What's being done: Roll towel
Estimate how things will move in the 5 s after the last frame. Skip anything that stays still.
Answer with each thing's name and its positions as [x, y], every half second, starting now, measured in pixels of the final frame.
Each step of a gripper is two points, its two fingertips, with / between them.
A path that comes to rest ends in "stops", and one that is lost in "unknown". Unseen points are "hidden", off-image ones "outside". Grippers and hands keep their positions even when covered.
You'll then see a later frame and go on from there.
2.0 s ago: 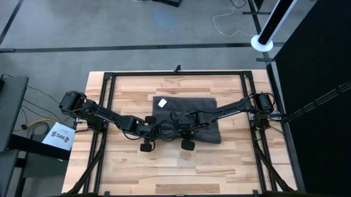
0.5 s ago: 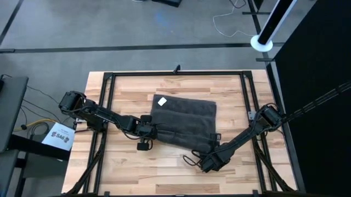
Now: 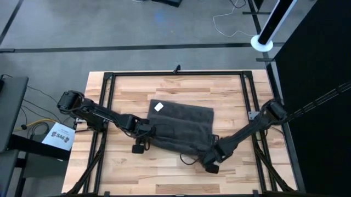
dark grey towel: [180, 127] [182, 125] [180, 121] [179, 120] [179, 119] stops
left gripper: [156, 131]/[155, 134] [154, 120]/[153, 122] [152, 114]/[151, 116] [153, 113]/[151, 116] [153, 113]/[151, 115] [153, 113]/[151, 115] [155, 110]/[150, 114] [156, 108]/[149, 114] [157, 106]/[147, 113] [154, 107]/[146, 113] [152, 109]/[149, 112]
right gripper: [202, 147]/[200, 149] [206, 129]/[206, 131] [206, 121]/[208, 123] [206, 120]/[212, 122] [199, 117]/[207, 120] [186, 115]/[195, 118] [185, 114]/[189, 116] [185, 114]/[189, 115] [185, 114]/[189, 115] [185, 114]/[189, 115] [190, 113]/[198, 116]

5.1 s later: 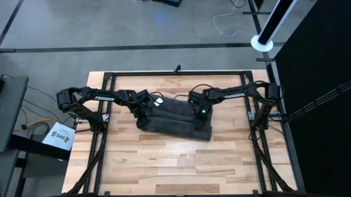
dark grey towel: [177, 117] [179, 117] [180, 118] [181, 118] [181, 119] [181, 119] [181, 117] [182, 119] [183, 128] [183, 134] [183, 134]
left gripper: [151, 110]/[149, 112] [154, 112]/[152, 114] [157, 113]/[155, 115] [159, 115]/[157, 117] [161, 116]/[159, 118] [162, 117]/[160, 119] [162, 114]/[158, 117] [162, 113]/[154, 117] [159, 116]/[150, 120] [157, 118]/[149, 122] [160, 121]/[151, 127]
right gripper: [191, 112]/[200, 116] [192, 114]/[199, 119] [193, 116]/[198, 123] [191, 119]/[194, 127] [181, 124]/[181, 133] [178, 127]/[177, 134] [176, 127]/[176, 131] [176, 127]/[176, 130] [178, 130]/[179, 133] [180, 131]/[182, 133] [181, 127]/[184, 129]

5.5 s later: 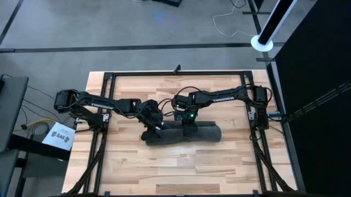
dark grey towel: [183, 133] [183, 133] [183, 134] [183, 135] [183, 136] [182, 138] [179, 140] [176, 142] stops
left gripper: [163, 125]/[154, 131] [162, 129]/[155, 134] [159, 131]/[155, 135] [157, 131]/[155, 134] [156, 131]/[154, 134] [155, 130]/[153, 133] [153, 129]/[150, 132] [150, 128]/[148, 130] [149, 126]/[147, 129] stops
right gripper: [183, 124]/[186, 125] [182, 123]/[186, 124] [181, 122]/[188, 124] [185, 127]/[189, 131] [189, 133]/[191, 138] [192, 137]/[194, 143] [194, 139]/[196, 143] [196, 141]/[199, 144] [198, 141]/[201, 143] [201, 140]/[207, 141] [203, 137]/[212, 139]

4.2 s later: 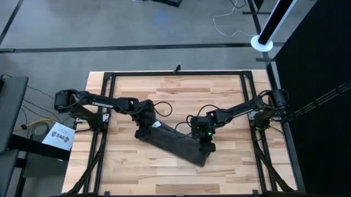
dark grey towel: [174, 142] [174, 141] [173, 141] [173, 142] [173, 142] [174, 126] [170, 126] [168, 135] [172, 136] [172, 136] [170, 133]
left gripper: [149, 125]/[147, 127] [150, 125]/[148, 127] [150, 125]/[148, 127] [150, 126]/[148, 128] [150, 126]/[148, 128] [152, 116]/[150, 119] [147, 117]/[145, 119] [143, 125]/[141, 127] [146, 124]/[144, 126] [147, 124]/[145, 126] [143, 121]/[141, 124]
right gripper: [199, 141]/[202, 142] [202, 139]/[211, 141] [204, 136]/[213, 138] [198, 134]/[206, 137] [195, 143]/[197, 147] [195, 130]/[196, 133] [194, 131]/[194, 134] [197, 135]/[198, 137] [200, 133]/[202, 135] [200, 134]/[203, 135] [199, 131]/[202, 132]

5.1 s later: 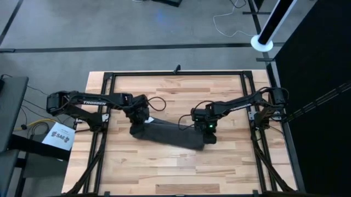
dark grey towel: [169, 132] [168, 133] [168, 133] [167, 133] [167, 135] [165, 137] [169, 111] [163, 134] [165, 132] [166, 133] [168, 136]
left gripper: [142, 121]/[140, 123] [142, 121]/[139, 124] [141, 122]/[139, 124] [141, 123]/[139, 125] [141, 123]/[139, 125] [141, 123]/[139, 125] [146, 107]/[145, 110] [139, 126]/[138, 129] stops
right gripper: [199, 130]/[202, 131] [197, 128]/[202, 130] [196, 126]/[202, 128] [195, 125]/[202, 126] [188, 127]/[191, 129] [186, 138]/[189, 141] [192, 112]/[192, 115] [186, 135]/[188, 137] [190, 125]/[192, 127] [190, 125]/[193, 127] [191, 126]/[196, 128]

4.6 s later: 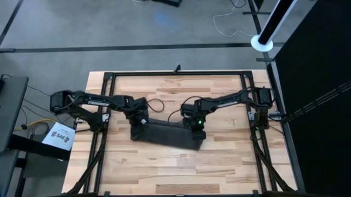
dark grey towel: [167, 134] [168, 136] [169, 139] [169, 139] [168, 138] [165, 139] [162, 140] [161, 139] [162, 139] stops
left gripper: [140, 123]/[138, 125] [141, 125]/[139, 127] [142, 128]/[140, 129] [142, 128]/[140, 129] [142, 128]/[139, 129] [139, 129]/[137, 130] [136, 129]/[134, 131] [135, 129]/[133, 131] [135, 129]/[133, 131] [137, 129]/[133, 131] [139, 128]/[133, 130]
right gripper: [190, 126]/[194, 127] [191, 127]/[196, 128] [192, 127]/[199, 129] [189, 127]/[194, 129] [184, 127]/[189, 129] [184, 129]/[188, 130] [186, 128]/[192, 129] [182, 126]/[190, 127] [176, 129]/[182, 130] stops

